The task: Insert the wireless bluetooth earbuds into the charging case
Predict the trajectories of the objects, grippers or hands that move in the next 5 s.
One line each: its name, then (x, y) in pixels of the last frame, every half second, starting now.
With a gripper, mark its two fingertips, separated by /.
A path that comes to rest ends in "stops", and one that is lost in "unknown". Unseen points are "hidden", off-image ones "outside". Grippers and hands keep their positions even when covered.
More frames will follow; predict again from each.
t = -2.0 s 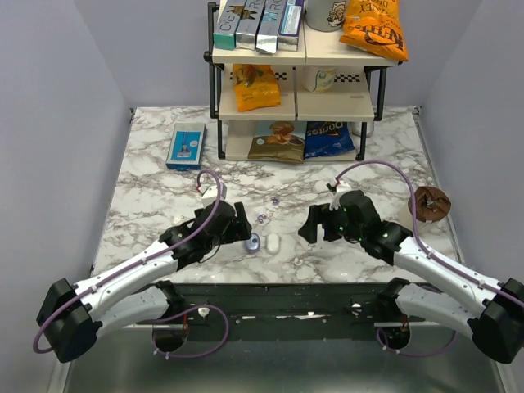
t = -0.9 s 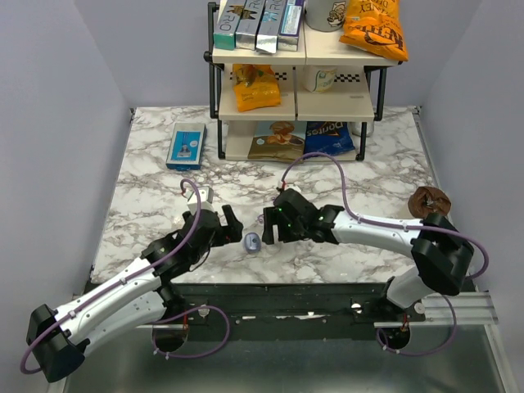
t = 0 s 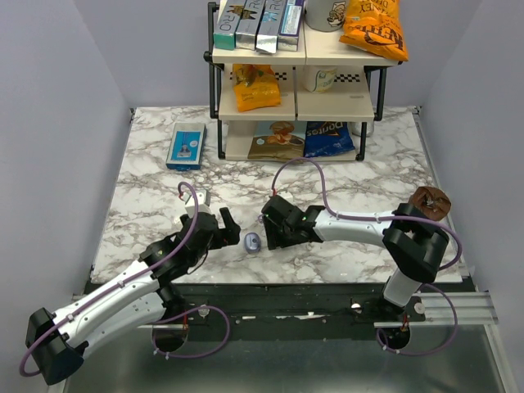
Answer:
robot's left gripper: (214, 231)/(239, 227) (214, 232)/(240, 229) (215, 234)/(241, 231) (226, 219)/(252, 220) (261, 209)/(284, 219) (279, 216)/(296, 233) (281, 221)/(296, 239) (281, 223)/(296, 240) (281, 221)/(296, 238) (281, 222)/(294, 236) (280, 216)/(293, 230)
robot's right gripper: (269, 245)/(285, 241) (278, 240)/(289, 236) (284, 235)/(299, 230) (288, 231)/(312, 223) (315, 213)/(342, 211) (325, 216)/(352, 214) (327, 217)/(354, 215) (327, 217)/(354, 216) (327, 218)/(355, 216) (328, 219)/(355, 218) (330, 212)/(357, 212)

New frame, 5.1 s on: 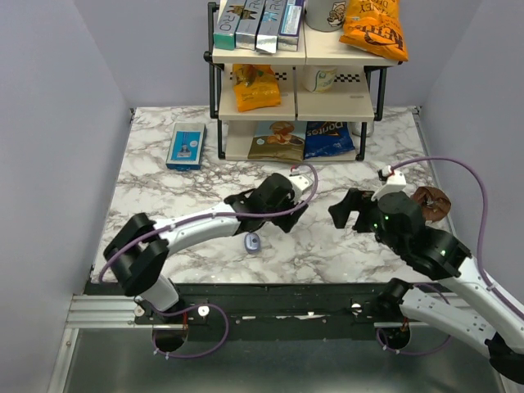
white earbud charging case: hidden (279, 229) (282, 229) (285, 231) (286, 231) (285, 230) (285, 228) (285, 228) (287, 226) (291, 222) (297, 222)
robot's left gripper: (282, 206)/(297, 221) (278, 219)/(289, 238) (283, 219)/(293, 240) (285, 220)/(295, 242) (285, 220)/(295, 242) (284, 219)/(294, 242) (283, 218)/(293, 241) (283, 217)/(293, 240) (283, 217)/(293, 240) (286, 212)/(298, 234) (273, 205)/(292, 230)
robot's right gripper: (331, 207)/(358, 208) (310, 217)/(331, 208) (291, 228)/(309, 215) (285, 230)/(301, 217) (284, 229)/(302, 217) (288, 225)/(306, 213) (291, 223)/(310, 212) (292, 224)/(306, 215) (291, 225)/(295, 222) (299, 220)/(299, 220) (306, 216)/(306, 216)

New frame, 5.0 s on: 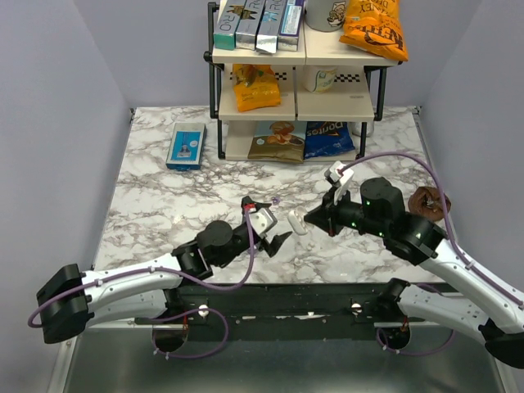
white earbud charging case: (297, 222) (305, 215) (297, 221) (295, 226) (294, 228) (294, 228) (294, 227) (294, 225) (291, 226) (286, 227) (271, 223)
robot's left gripper: (273, 205)/(292, 230) (280, 208)/(286, 233) (293, 223)/(293, 243) (296, 224)/(297, 244) (295, 221)/(297, 243) (297, 221)/(299, 239) (299, 229)/(299, 235) (297, 227)/(298, 234) (297, 228)/(298, 235) (294, 226)/(295, 234) (271, 210)/(276, 216)
robot's right gripper: (306, 216)/(306, 216) (313, 209)/(313, 209) (303, 214)/(303, 214) (298, 219)/(298, 219) (299, 221)/(299, 221) (298, 222)/(298, 222) (299, 221)/(299, 221) (298, 228)/(305, 212) (298, 222)/(306, 208) (299, 225)/(308, 209) (309, 238)/(314, 234)

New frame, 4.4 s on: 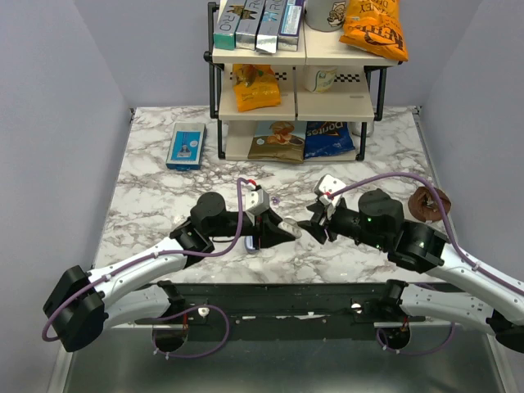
white earbud charging case: (289, 228) (274, 224) (260, 220) (256, 219) stops
robot's left gripper: (295, 229)/(296, 236) (277, 208)/(281, 214) (262, 221)/(267, 225) (256, 219)/(261, 224) (257, 221)/(262, 225) stops
robot's right gripper: (298, 222)/(307, 208) (310, 232)/(317, 226) (307, 249)/(310, 248) (304, 245)/(311, 244) (303, 245)/(309, 244) (303, 245)/(310, 244) (306, 247)/(313, 246) (310, 250)/(316, 249) (313, 252)/(317, 251) (317, 253)/(317, 253) (314, 253)/(322, 253)

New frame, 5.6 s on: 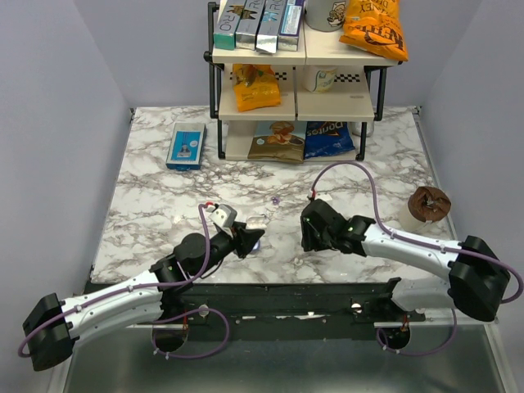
robot's right gripper: (303, 243)/(315, 241) (301, 246)/(313, 244) (304, 246)/(315, 245) (307, 247)/(317, 246) (311, 249)/(320, 248) (314, 248)/(323, 247) (303, 240)/(315, 238) (300, 246)/(312, 244) stops

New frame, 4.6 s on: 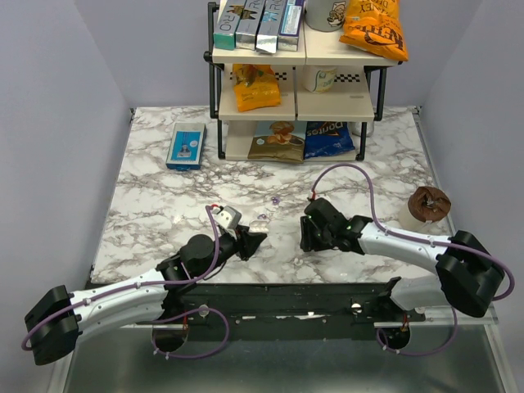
robot's right gripper: (302, 245)/(314, 243) (303, 245)/(316, 244) (306, 246)/(318, 244) (312, 249)/(320, 248) (318, 249)/(318, 249) (320, 249)/(323, 249) (306, 248)/(316, 245) (304, 252)/(312, 248) (304, 249)/(313, 245) (310, 246)/(318, 243) (310, 245)/(320, 242)

